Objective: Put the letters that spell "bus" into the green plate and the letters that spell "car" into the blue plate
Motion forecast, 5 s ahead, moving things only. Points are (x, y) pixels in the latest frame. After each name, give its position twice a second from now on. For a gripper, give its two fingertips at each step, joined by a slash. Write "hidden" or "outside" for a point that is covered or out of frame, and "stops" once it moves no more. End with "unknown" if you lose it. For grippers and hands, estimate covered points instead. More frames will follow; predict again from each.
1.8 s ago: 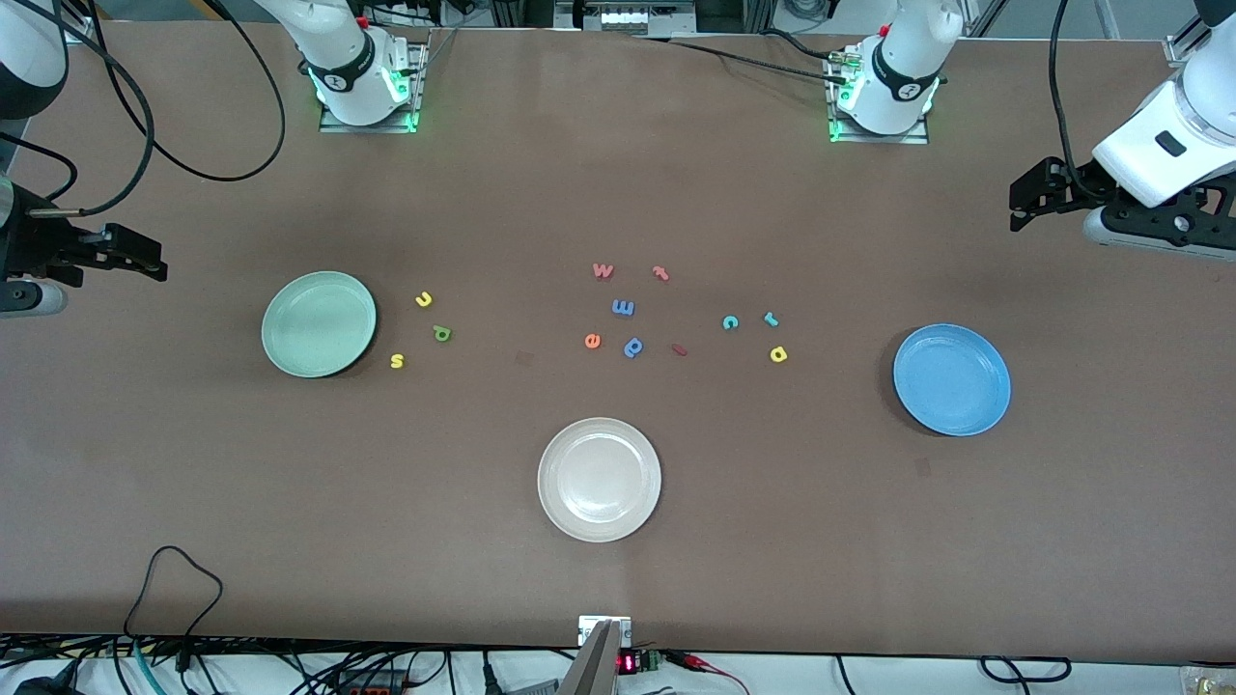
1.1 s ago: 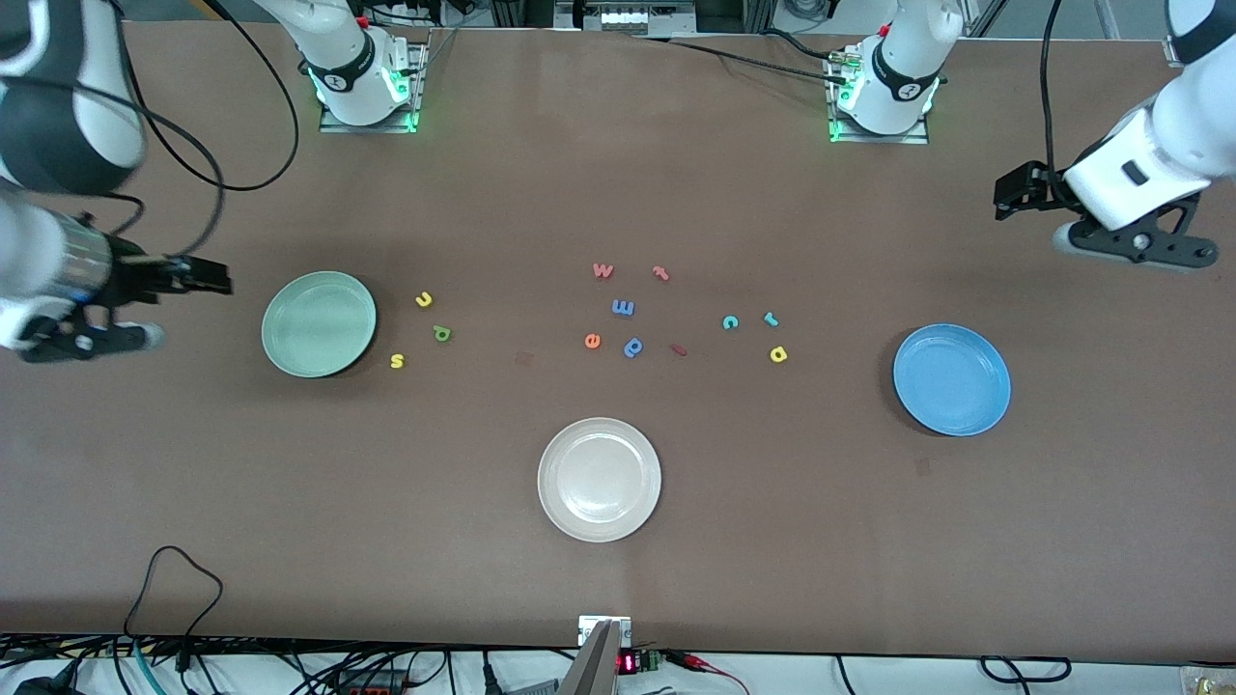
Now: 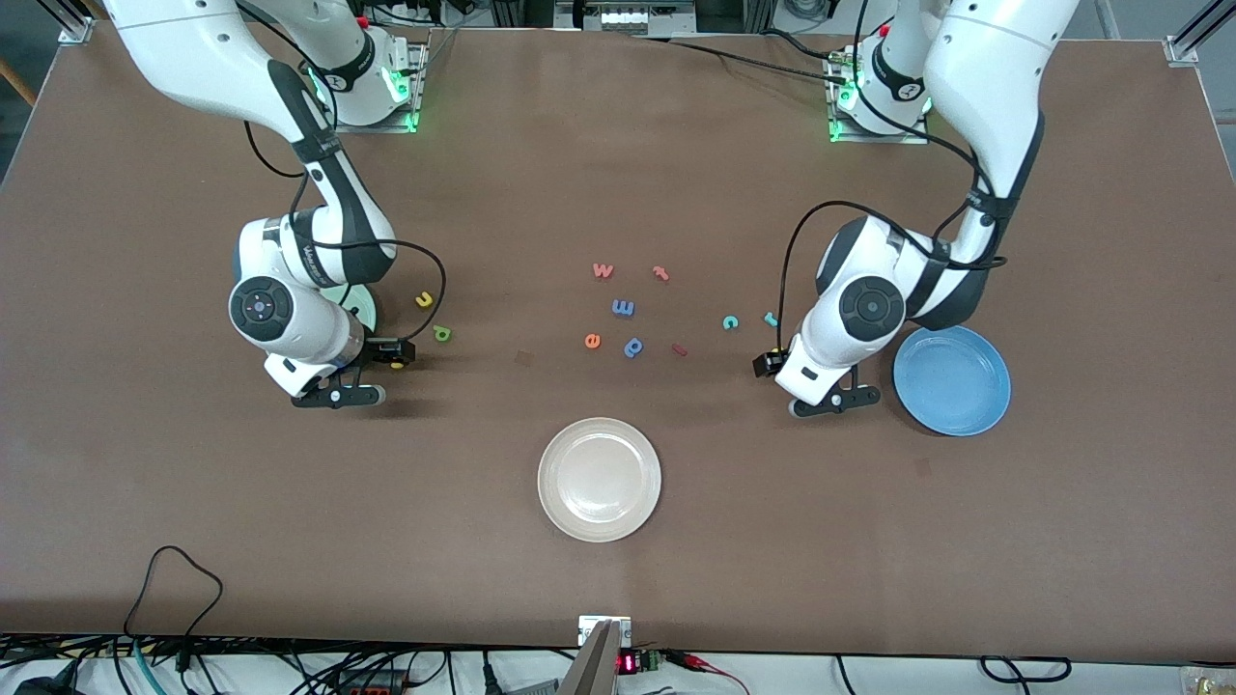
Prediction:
yellow letter s: (396, 361) hidden hidden hidden hidden hidden hidden (305, 336) stops
robot's left gripper: (768, 371)/(819, 362) (773, 360)/(809, 351) (765, 362)/(798, 354) (770, 360)/(785, 357) (794, 356)/(809, 353) (923, 371)/(941, 370) (917, 374)/(934, 374) (903, 362)/(951, 365) (843, 320)/(901, 327) (805, 324)/(861, 323) (783, 317)/(838, 325)
robot's right gripper: (359, 362)/(406, 360) (382, 367)/(414, 365) (383, 364)/(414, 362) (388, 364)/(415, 363) (397, 365)/(408, 364) (383, 366)/(394, 365) (306, 329)/(318, 329) (295, 327)/(329, 326) (316, 320)/(369, 310) (391, 307)/(431, 293) (410, 306)/(444, 291)

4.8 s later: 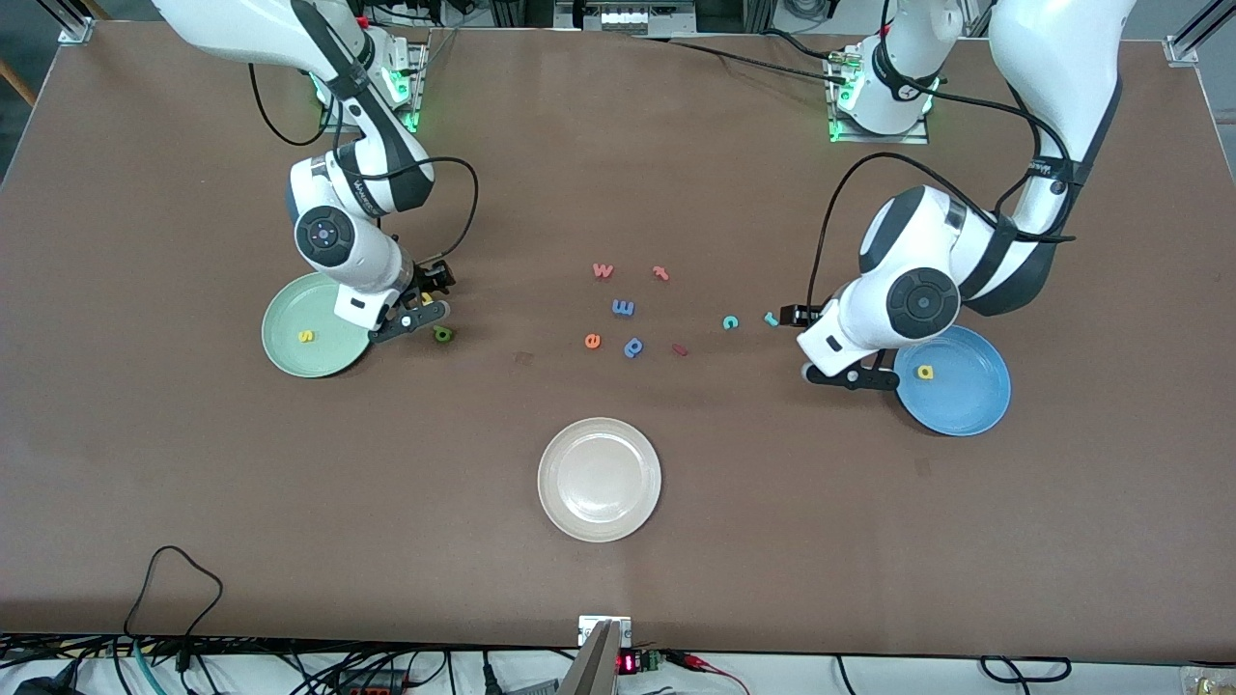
robot's left gripper: (794, 321)/(849, 325) (771, 316)/(824, 328) (769, 318)/(821, 335) (750, 315)/(793, 338) (728, 321)/(765, 343) (711, 320)/(741, 342) (709, 311)/(738, 333) (716, 316)/(737, 332) (723, 320)/(735, 330) (736, 318)/(749, 328) (877, 362)/(892, 371)
robot's right gripper: (408, 306)/(444, 291) (412, 305)/(444, 290) (414, 305)/(443, 292) (409, 309)/(435, 296) (409, 309)/(433, 298) (410, 309)/(433, 298) (415, 307)/(438, 297) (416, 307)/(436, 297) (419, 305)/(433, 299) (419, 306)/(431, 300) (348, 317)/(362, 313)

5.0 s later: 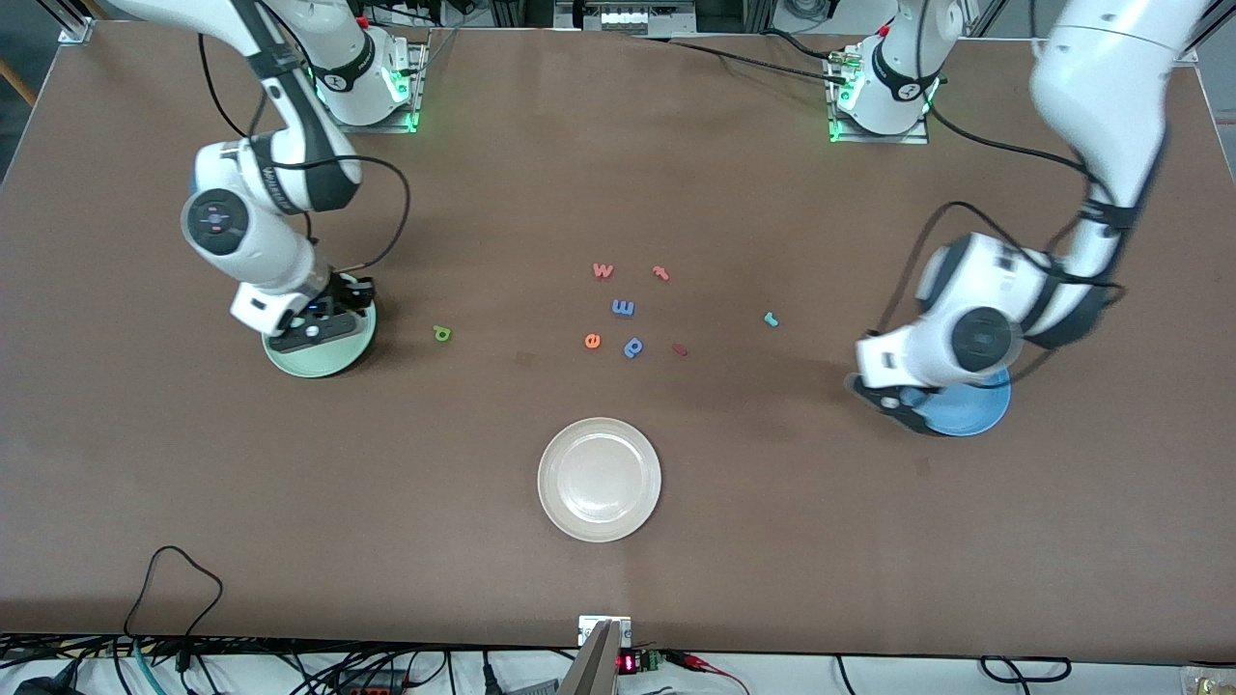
green letter b: (442, 332) (442, 332) (442, 332) (442, 332) (442, 332) (442, 332) (442, 332) (442, 332) (442, 332) (438, 332) (359, 336)
robot's left gripper: (873, 361)/(888, 371) (912, 357)/(940, 375) (853, 322)/(903, 345) (857, 310)/(914, 323) (782, 316)/(832, 307) (752, 308)/(782, 301) (760, 318)/(783, 314) (758, 321)/(773, 319) (764, 322)/(772, 320) (846, 334)/(856, 333) (952, 362)/(964, 362)
robot's right gripper: (350, 317)/(364, 313) (324, 318)/(337, 315) (297, 329)/(338, 321) (331, 334)/(383, 330) (393, 329)/(426, 330) (423, 335)/(454, 338) (429, 334)/(459, 337) (429, 330)/(459, 334) (437, 331)/(454, 333) (431, 334)/(449, 336) (350, 334)/(369, 335)

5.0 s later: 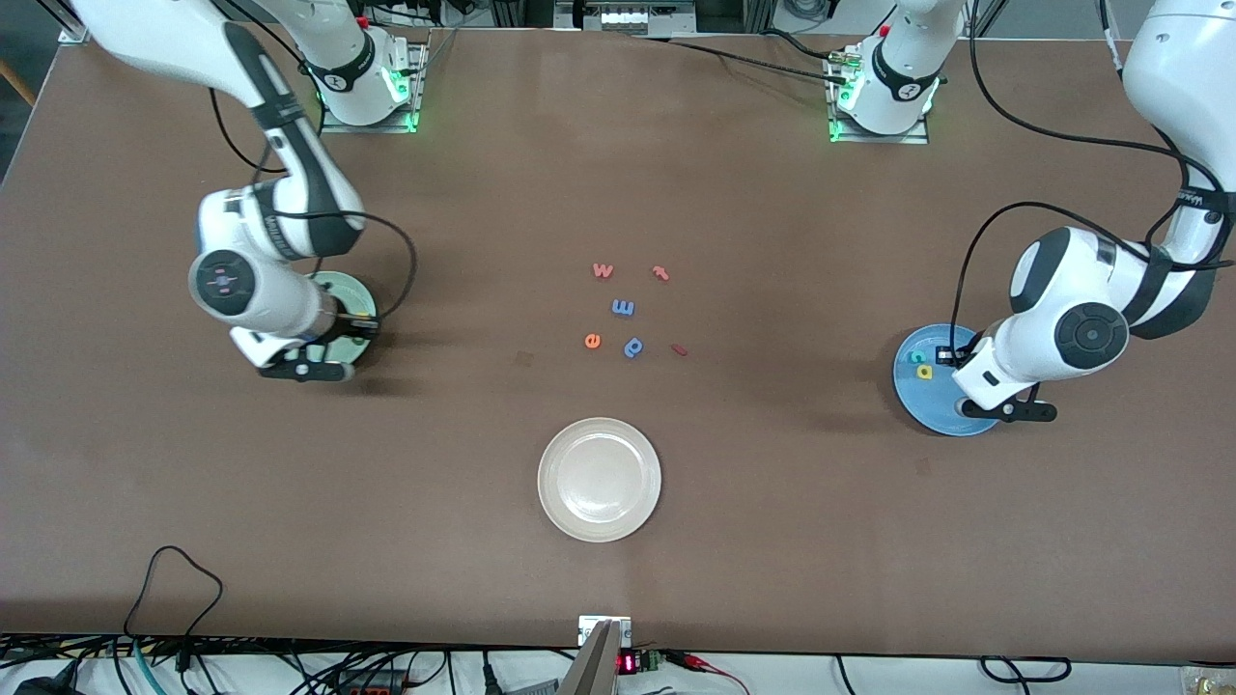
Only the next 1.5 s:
green letter b: (359, 336) (332, 337) stops
robot's left gripper: (953, 362)/(964, 362) (919, 362)/(966, 367) (938, 325)/(1008, 332) (965, 290)/(1037, 301)
robot's right gripper: (351, 334)/(370, 335) (299, 329)/(323, 330) (233, 322)/(291, 323) (124, 258)/(195, 263)

